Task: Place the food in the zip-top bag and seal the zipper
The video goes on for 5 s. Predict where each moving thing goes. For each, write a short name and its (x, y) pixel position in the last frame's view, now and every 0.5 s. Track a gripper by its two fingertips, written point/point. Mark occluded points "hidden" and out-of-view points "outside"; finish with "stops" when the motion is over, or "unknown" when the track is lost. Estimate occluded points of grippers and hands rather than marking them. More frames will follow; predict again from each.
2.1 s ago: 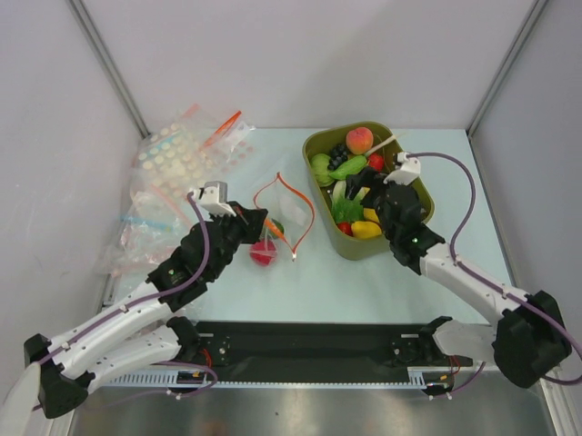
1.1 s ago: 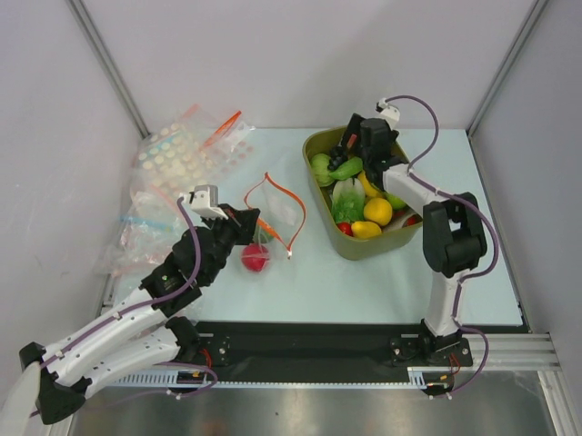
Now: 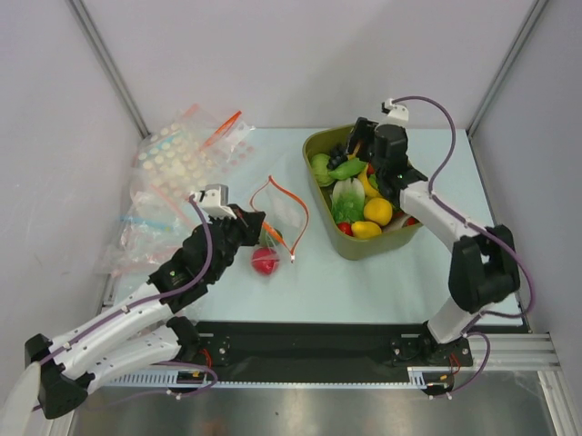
clear zip-top bag with orange zipper: (278, 224) (283, 226) (287, 234) (296, 238) (292, 238) (292, 241) (290, 248) (283, 251) (286, 239) (276, 236) (288, 233)
peach: hidden (332, 188) (317, 210) (308, 217) (310, 216) (307, 217) (298, 226) (282, 250) (277, 249) (263, 250) (287, 248)
red pomegranate: (265, 261) (266, 260) (269, 262) (285, 269) (279, 272) (283, 276) (288, 285) (279, 289) (283, 272) (267, 270) (304, 266)
green-orange mango: (271, 237) (274, 238) (283, 242) (295, 245) (285, 248) (282, 252) (276, 262) (266, 267) (285, 246) (269, 244) hidden
robot's left gripper: (262, 212)/(262, 212) (268, 214)/(268, 214) (283, 220)/(283, 220) (289, 223)/(289, 223) (287, 222)/(287, 222) (292, 226)/(292, 226) (296, 231)/(296, 231) (287, 226)/(287, 226) (272, 221)/(272, 221) (260, 217)/(260, 217) (267, 220)/(267, 220)
robot's right gripper: (349, 137)/(373, 142) (318, 195)/(340, 188) (303, 224)/(319, 207) (294, 230)/(312, 212) (296, 225)/(316, 209) (294, 228)/(313, 213) (288, 234)/(306, 219) (283, 240)/(302, 220) (299, 220)/(319, 207) (302, 223)/(302, 223) (298, 233)/(298, 233)

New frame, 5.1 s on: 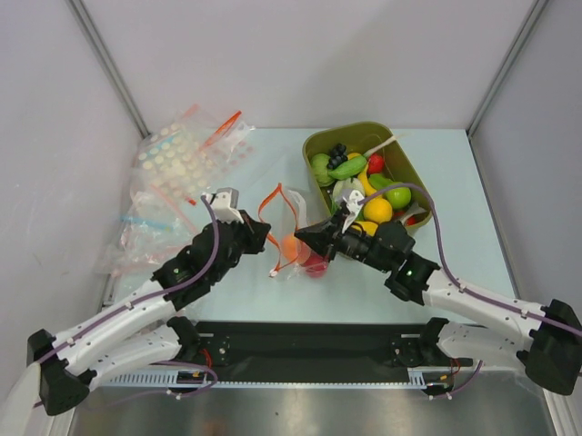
clear zip-top bag with orange zipper: (291, 233) (283, 235) (280, 236) (280, 236) (280, 236) (281, 237) (282, 239) stops
peach: (295, 248) (279, 246) (269, 244) (267, 250) (268, 256) (269, 257) (270, 259) (271, 259) (272, 260) stops
bunch of dark grapes: (337, 155) (337, 155) (337, 155) (337, 155) (337, 155) (337, 157) (338, 158) (338, 168) (317, 201) (300, 223) (292, 234)
light green cucumber: (348, 167) (348, 167) (348, 167) (348, 167) (348, 167) (347, 170) (354, 178) (369, 184) stops
red pomegranate: (315, 264) (280, 263) (255, 258) (254, 260) (255, 262) (256, 262) (256, 263) (256, 263) (256, 263) (259, 262) (262, 263)
green-orange mango: hidden (287, 239) (268, 232) (267, 234) (269, 235) (271, 236) (271, 238) (271, 239) (271, 240) hidden hidden
robot's left gripper: (268, 224)/(268, 224) (258, 216)/(258, 216) (260, 218)/(260, 218) (262, 217)/(262, 217) (260, 217)/(260, 217) (262, 218)/(262, 218) (263, 218)/(263, 218) (265, 219)/(265, 219) (267, 219)/(267, 219) (264, 218)/(264, 218) (272, 220)/(272, 220)
robot's right gripper: (296, 231)/(296, 231) (305, 216)/(308, 214) (306, 214)/(326, 205) (351, 173)/(378, 181) (347, 142)/(374, 155) (330, 148)/(356, 156) (337, 159)/(342, 161) (345, 156)/(349, 158) (325, 197)/(328, 194) (304, 222)/(306, 218) (294, 228)/(296, 225)

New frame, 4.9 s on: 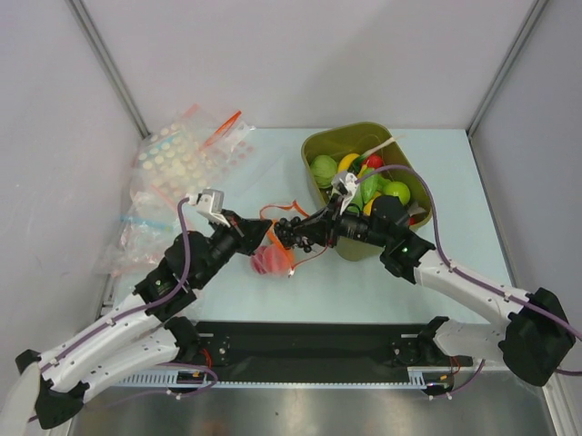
clear zip-top bag with orange zipper: (286, 239) (284, 246) (280, 248) stops
bunch of dark grapes: (291, 233) (293, 238) (286, 243) stops
light green cucumber: (368, 184) (368, 184) (368, 184) (368, 184) (368, 185) (356, 178) (339, 163) (340, 161) (347, 159) (346, 162) (325, 179)
red pomegranate: (263, 261) (257, 271) (255, 274) stops
olive green bin: (367, 189) (367, 189) (367, 189) (367, 189) (367, 189) (362, 187) (351, 187) (348, 198) stops
green and white lettuce: (347, 201) (347, 201) (347, 201) (347, 201) (347, 201) (341, 198) (330, 197) (332, 204) (335, 202) (334, 203) (330, 217)
round green cabbage: (323, 169) (323, 169) (323, 169) (323, 169) (323, 169) (318, 167) (308, 171) (306, 189) stops
robot's right gripper: (295, 228)/(297, 224) (279, 237)/(296, 219) (294, 213)/(318, 199) (333, 185)/(363, 192) (361, 164)/(386, 183) (339, 168)/(366, 178) (331, 185)/(342, 188) (335, 177)/(345, 179) (345, 175)/(355, 176) (339, 176)/(351, 177) (318, 192)/(331, 183)

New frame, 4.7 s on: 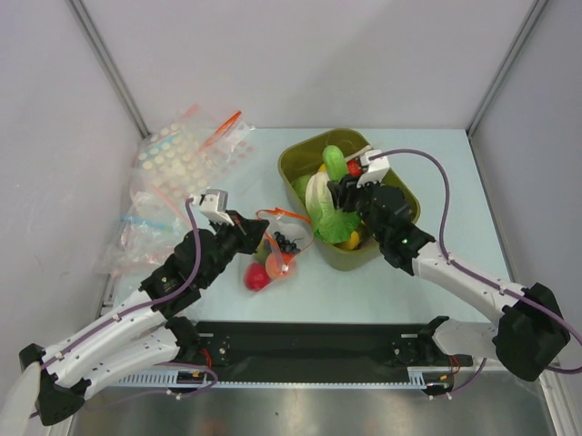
clear zip-top bag with orange zipper: (279, 249) (275, 248) (273, 246) (281, 246) (288, 246) (293, 246) (294, 246) (293, 247) (283, 246) (274, 245) (271, 246)
peach: (280, 265) (274, 265) (272, 264) (281, 264) (290, 264) (295, 264) (296, 264) (295, 265) (284, 263) (274, 260) (273, 261)
bunch of dark grapes: (287, 243) (284, 245) (282, 244) (289, 243) (295, 241) (300, 241) (302, 241) (302, 242) (290, 240) (281, 238) (279, 238)
light green cucumber: (336, 166) (315, 191) (303, 216) (303, 231) (303, 246) (308, 250) (312, 250) (310, 251) (299, 247) (291, 243) (288, 242)
red pomegranate: (257, 277) (250, 274) (247, 272) (256, 272) (265, 272) (269, 272) (269, 270) (269, 272) (259, 271) (250, 270) (250, 272)
green-orange mango: (266, 251) (262, 251) (261, 250) (269, 248) (277, 247) (282, 246) (283, 245) (282, 246) (271, 246) hidden hidden
olive green bin: (348, 198) (350, 202) (354, 203) (359, 199) (364, 194) (370, 191) (374, 188) stops
green and white lettuce: (331, 208) (328, 225) (335, 217) (336, 214) (338, 211) (347, 205) (364, 192) (367, 178) stops
round green cabbage: (306, 189) (308, 194) (311, 196) (316, 193) (321, 190) (325, 187) (329, 186) stops
robot's left gripper: (267, 220)/(267, 220) (264, 219)/(264, 219) (261, 216)/(261, 216) (277, 213)/(277, 213) (286, 217)/(286, 217) (290, 218)/(290, 218) (291, 219)/(291, 219) (289, 219)/(289, 219) (276, 216)/(276, 216) (264, 216)/(264, 216) (267, 219)/(267, 219)
robot's right gripper: (331, 182)/(345, 179) (316, 202)/(327, 190) (311, 216)/(317, 203) (311, 217)/(315, 204) (317, 228)/(323, 203) (324, 217)/(331, 202) (353, 188)/(369, 181) (360, 174)/(392, 174) (318, 207)/(334, 194) (287, 270)/(291, 242) (285, 263)/(294, 231)

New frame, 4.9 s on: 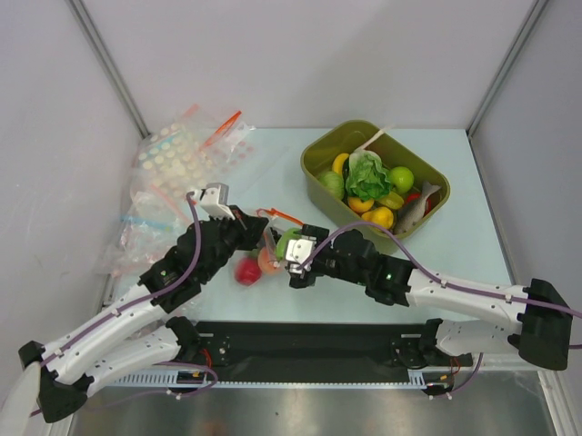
clear zip-top bag with orange zipper: (270, 245) (280, 249) (281, 250) (282, 251) (293, 258) (291, 269) (286, 278) (292, 275) (289, 252) (286, 254) (282, 257)
peach: (272, 260) (284, 265) (286, 266) (286, 267) (296, 279) (298, 286) (295, 288) (306, 287) (298, 265) (293, 269) (289, 274)
bunch of dark grapes: (279, 238) hidden hidden (295, 246) (307, 264) (313, 269) hidden hidden hidden hidden hidden
light green cucumber: (288, 243) (287, 242) (292, 236) (298, 233) (304, 242) (307, 248) (300, 250) (299, 250) (293, 227) (279, 244) (268, 257)
red pomegranate: (248, 271) (259, 277) (261, 278) (262, 278) (270, 281) (269, 293) (268, 308) (279, 304) (271, 280) (265, 283) (261, 286)
green-orange mango: hidden (270, 252) (270, 252) (270, 252) (285, 259) (284, 268) (265, 273) (279, 271) (280, 253) hidden hidden
robot's left gripper: (266, 218)/(266, 218) (274, 221)/(274, 221) (274, 220)/(274, 220) (276, 222)/(276, 222) (291, 234)/(291, 234) (298, 242)/(298, 242) (291, 244)/(291, 244) (296, 240)/(296, 240) (288, 225)/(288, 225) (281, 225)/(281, 225) (281, 224)/(281, 224)
robot's right gripper: (286, 266)/(293, 234) (288, 245)/(293, 232) (295, 228)/(303, 216) (296, 232)/(301, 221) (305, 246)/(310, 233) (309, 254)/(313, 240) (302, 256)/(305, 241) (299, 256)/(302, 242) (293, 232)/(298, 221) (272, 244)/(277, 235) (268, 249)/(276, 233)

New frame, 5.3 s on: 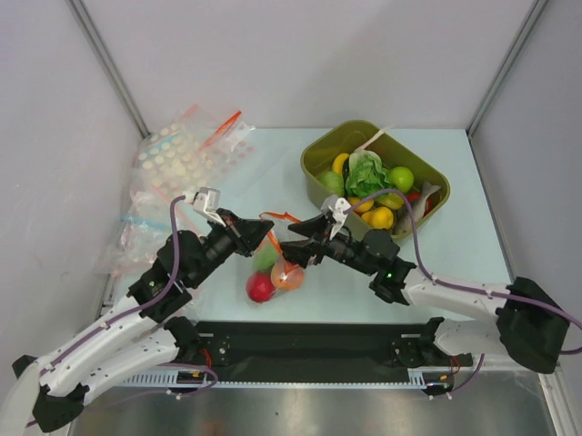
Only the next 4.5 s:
clear zip-top bag with orange zipper: (279, 257) (271, 248) (268, 246) (270, 245) (277, 242) (285, 242) (289, 239) stops
peach: (287, 274) (276, 263) (272, 259) (274, 263) (282, 268) (289, 266) (295, 261) (302, 256) stops
bunch of dark grapes: hidden (279, 239) (277, 239) (279, 242) (287, 247) (293, 249) hidden hidden hidden hidden
light green cucumber: (266, 257) (256, 247) (250, 245) (253, 248) (265, 250) (275, 252) stops
red pomegranate: (260, 287) (251, 276) (248, 274) (253, 275) (264, 275) (276, 278) (281, 276) (288, 275) stops
robot's left gripper: (271, 220)/(271, 220) (260, 217)/(260, 217) (254, 216)/(254, 216) (258, 218)/(258, 218) (288, 225)/(288, 225) (287, 224)/(296, 226) (289, 227)/(306, 232) (300, 233)/(317, 239) (309, 238)/(316, 242) (306, 237)/(306, 237)
robot's right gripper: (278, 243)/(288, 226) (284, 221)/(298, 212) (299, 221)/(308, 217) (292, 228)/(292, 228) (287, 231)/(287, 231) (294, 226)/(294, 226) (300, 217)/(300, 217) (303, 213)/(303, 213) (301, 213)/(302, 213) (295, 216)/(310, 207)

